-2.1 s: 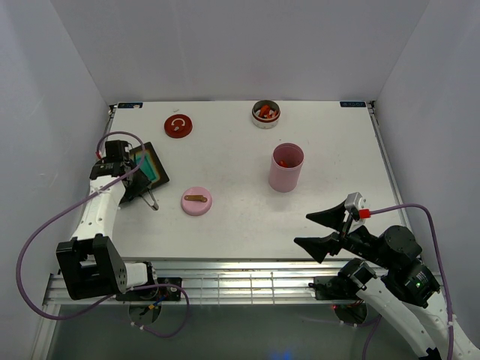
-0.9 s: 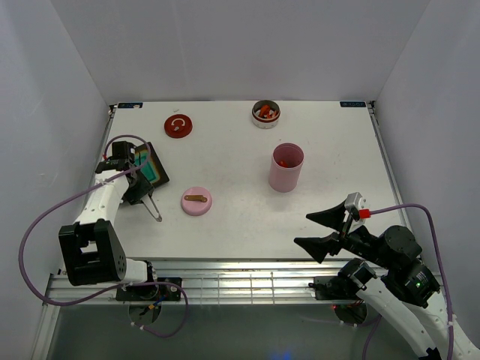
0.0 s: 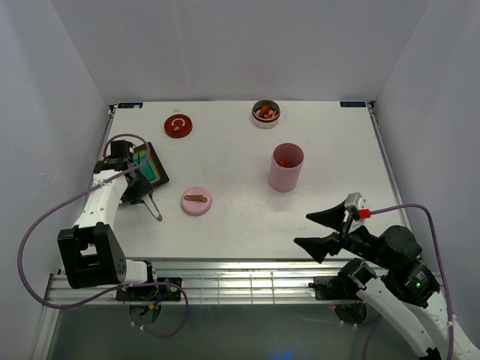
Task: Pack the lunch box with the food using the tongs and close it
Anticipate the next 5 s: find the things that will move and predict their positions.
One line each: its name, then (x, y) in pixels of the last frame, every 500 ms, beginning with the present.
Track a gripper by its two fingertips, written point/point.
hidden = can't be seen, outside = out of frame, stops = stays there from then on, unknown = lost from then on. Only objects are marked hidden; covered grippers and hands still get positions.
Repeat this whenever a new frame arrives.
metal tongs: (144, 195) (142, 190) (135, 204) (91, 207) hidden (101, 227) (99, 237) (94, 248) (87, 249) (93, 245) (94, 234)
robot's left gripper: (142, 201)/(150, 195) (143, 197)/(148, 193) (142, 190)/(144, 188) (138, 182)/(138, 182) (109, 193)/(122, 183) (95, 219)/(107, 207) (99, 226)/(110, 214) (98, 232)/(108, 222) (102, 232)/(111, 224) (95, 219)/(108, 212) (88, 228)/(105, 224)

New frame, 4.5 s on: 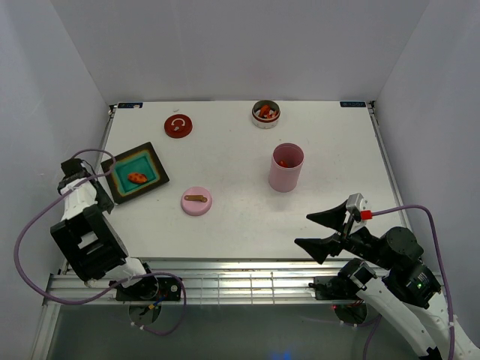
metal tongs: (93, 245) (94, 234) (94, 227) (92, 224) (91, 212) (131, 195) (216, 191) (226, 192) (230, 189) stops
robot's left gripper: (95, 219)/(108, 212) (88, 228)/(105, 224) (88, 228)/(101, 224) (95, 230)/(104, 227) (85, 218)/(85, 218) (140, 141)/(140, 141) (224, 165)/(224, 165) (236, 173)/(237, 173) (226, 163)/(249, 165) (208, 180)/(229, 178) (218, 186)/(237, 184)
robot's right gripper: (295, 238)/(306, 216) (295, 238)/(306, 216) (295, 238)/(306, 215) (295, 238)/(307, 215) (296, 238)/(307, 215) (296, 237)/(308, 215) (296, 228)/(310, 210) (293, 221)/(310, 208) stops

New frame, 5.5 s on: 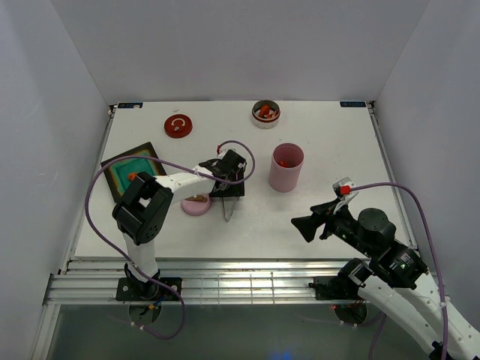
metal tongs: (230, 188) (229, 188) (228, 186) (218, 162) (178, 145) (142, 158) (145, 165) (148, 170) stops
robot's left gripper: (220, 194)/(239, 194) (219, 192)/(238, 191) (221, 189)/(236, 189) (223, 170)/(236, 171) (170, 144)/(184, 142) (134, 174)/(147, 169) (136, 190)/(149, 184) (139, 191)/(152, 184) (139, 191)/(152, 183) (141, 190)/(154, 182) (145, 189)/(156, 182)
robot's right gripper: (292, 219)/(310, 208) (292, 219)/(310, 208) (292, 219)/(310, 208) (292, 220)/(310, 208) (292, 222)/(309, 209) (293, 228)/(307, 212) (293, 231)/(307, 213) stops

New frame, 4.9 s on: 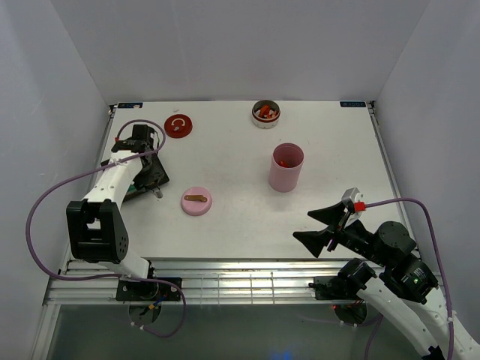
metal tongs: (151, 172) (148, 168) (141, 178) (139, 178) (139, 178) (137, 174) (133, 162) (163, 148) (232, 131) (269, 151) (264, 159)
orange food piece: hidden hidden hidden hidden hidden hidden hidden hidden (246, 115) (286, 138) (283, 143)
robot's left gripper: (145, 189)/(156, 182) (145, 188)/(157, 181) (136, 196)/(149, 188) (138, 194)/(150, 186) (140, 194)/(150, 188) (139, 189)/(147, 184) (138, 183)/(146, 178) (146, 164)/(155, 160) (235, 130)/(244, 130) (264, 154)/(272, 155) (260, 164)/(267, 165)
robot's right gripper: (294, 232)/(307, 213) (294, 232)/(307, 213) (294, 232)/(307, 213) (294, 232)/(307, 213) (294, 232)/(307, 213) (294, 232)/(307, 213) (294, 232)/(307, 213) (294, 232)/(307, 213) (296, 223)/(312, 208) (302, 218)/(320, 206) (303, 217)/(322, 205)

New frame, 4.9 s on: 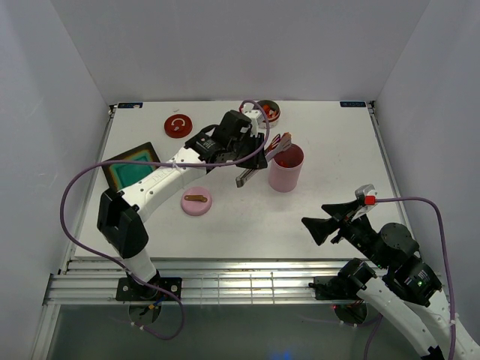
metal tongs: (264, 159) (266, 160) (265, 157) (264, 155) (253, 145) (236, 142) (235, 165) (237, 177) (238, 185) stops
robot's left gripper: (259, 164)/(267, 165) (261, 163)/(269, 165) (260, 163)/(268, 165) (258, 162)/(270, 165) (252, 133)/(264, 135) (230, 159)/(240, 160) (228, 176)/(240, 175) (228, 186)/(243, 185) (224, 190)/(247, 189) (208, 146)/(234, 146) (194, 165)/(217, 166)
robot's right gripper: (303, 217)/(321, 206) (303, 216)/(322, 205) (303, 216)/(321, 205) (303, 216)/(321, 205) (303, 216)/(321, 205) (298, 215)/(318, 206) (299, 214)/(319, 206) (300, 214)/(319, 205) (301, 214)/(320, 205) (285, 197)/(304, 189) (223, 138)/(242, 128)

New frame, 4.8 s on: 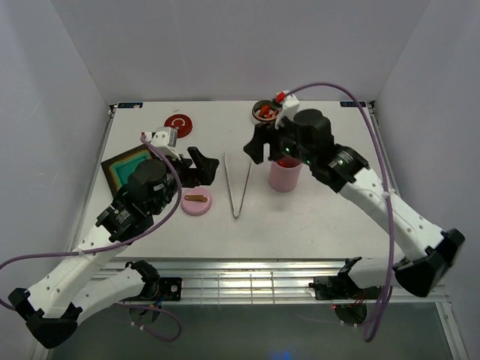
pink lid with brown strap: (197, 201) (197, 201) (197, 201) (196, 201) (196, 202) (198, 199) (230, 154) (269, 134) (288, 151) stops
robot's left gripper: (192, 159)/(217, 159) (189, 169)/(210, 173) (189, 172)/(208, 178) (190, 171)/(209, 178) (188, 171)/(208, 176) (188, 171)/(208, 176) (187, 171)/(207, 175) (216, 183)/(237, 184) (211, 189)/(232, 190) stops
robot's right gripper: (244, 148)/(264, 140) (193, 170)/(205, 160) (197, 196)/(205, 183) (199, 199)/(206, 188) (196, 202)/(201, 193) (199, 196)/(200, 195) (209, 149)/(210, 149) (285, 131)/(286, 131) (292, 147)/(292, 147) (292, 152)/(292, 152) (287, 153)/(297, 150)

